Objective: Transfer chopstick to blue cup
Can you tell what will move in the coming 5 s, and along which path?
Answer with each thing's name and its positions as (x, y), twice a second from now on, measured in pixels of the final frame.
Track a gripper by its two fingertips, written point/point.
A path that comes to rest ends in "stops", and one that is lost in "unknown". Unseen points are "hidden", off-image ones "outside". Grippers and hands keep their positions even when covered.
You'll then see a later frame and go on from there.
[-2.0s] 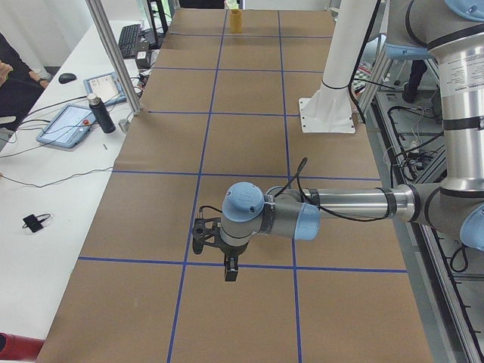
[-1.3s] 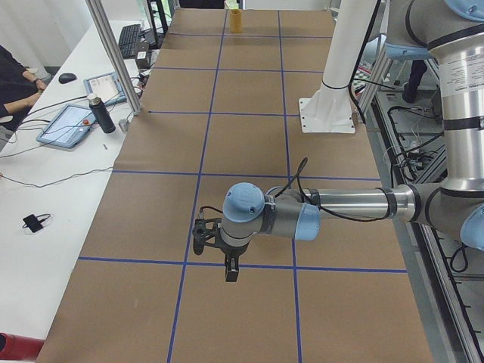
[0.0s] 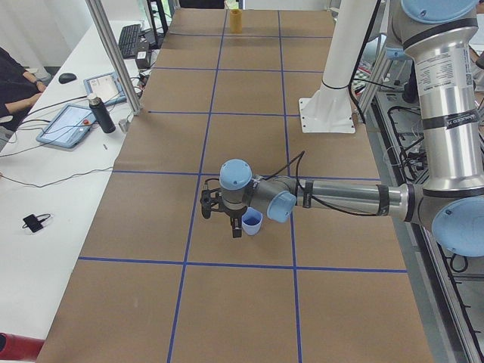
blue cup: (252, 222) (252, 222) (252, 222) (252, 222) (247, 211) (239, 192) (229, 170) (203, 116) (212, 108) (221, 104) (223, 104)
robot's left gripper: (237, 232)/(236, 209) (250, 232)/(249, 210) (255, 237)/(253, 215) (253, 243)/(251, 221) (250, 233)/(250, 225) (251, 204)/(251, 203) (222, 161)/(222, 160) (205, 114)/(205, 114) (216, 102)/(216, 101) (223, 107)/(223, 106) (225, 107)/(225, 106)

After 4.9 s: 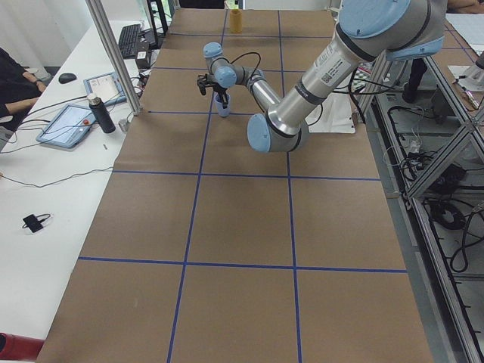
robot's left gripper: (225, 108)/(225, 107) (223, 105)/(220, 95) (216, 111)/(212, 97) (212, 117)/(209, 103) (213, 118)/(210, 104) (215, 125)/(212, 110) stops
robot's right gripper: (237, 6)/(238, 2) (236, 6)/(237, 2) (238, 6)/(238, 2) (240, 6)/(236, 1) (236, 7)/(229, 1) (233, 10)/(226, 4) (230, 10)/(226, 7) (228, 9)/(226, 8) (227, 7)/(227, 7) outside outside

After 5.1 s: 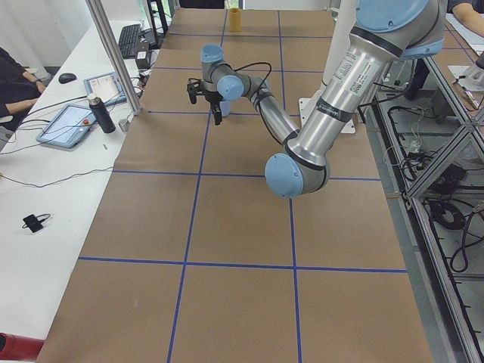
pink chopstick: hidden hidden (204, 8) (207, 32) (209, 55) (213, 72) (218, 81) (221, 89) (218, 92) (215, 95) (214, 95)
robot's left gripper: (217, 125)/(213, 110) (216, 125)/(212, 111) (191, 135)/(191, 118) (154, 177)/(160, 159) (146, 195)/(155, 175) (147, 200)/(157, 179) (146, 204)/(156, 183) (146, 206)/(156, 184) (146, 205)/(156, 184) (149, 209)/(158, 188) (164, 231)/(172, 208)
robot's right gripper: outside outside outside (193, 18)/(193, 18) (198, 45)/(198, 45) (203, 59)/(203, 59) (209, 68)/(209, 67) (214, 75)/(214, 74) (217, 70)/(214, 63) (217, 39)/(214, 32) (227, 11)/(223, 4)

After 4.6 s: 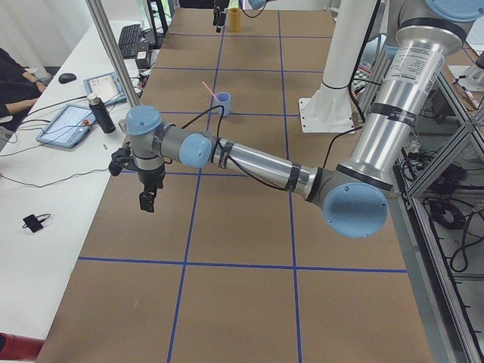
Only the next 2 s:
robot's left gripper: (152, 214)/(161, 192) (170, 237)/(178, 214) (185, 257)/(192, 231) (194, 275)/(200, 247) (198, 279)/(203, 250)
robot's right gripper: (219, 29)/(216, 23) (232, 7)/(228, 1) (244, 7)/(241, 1) (245, 5)/outside (246, 4)/outside

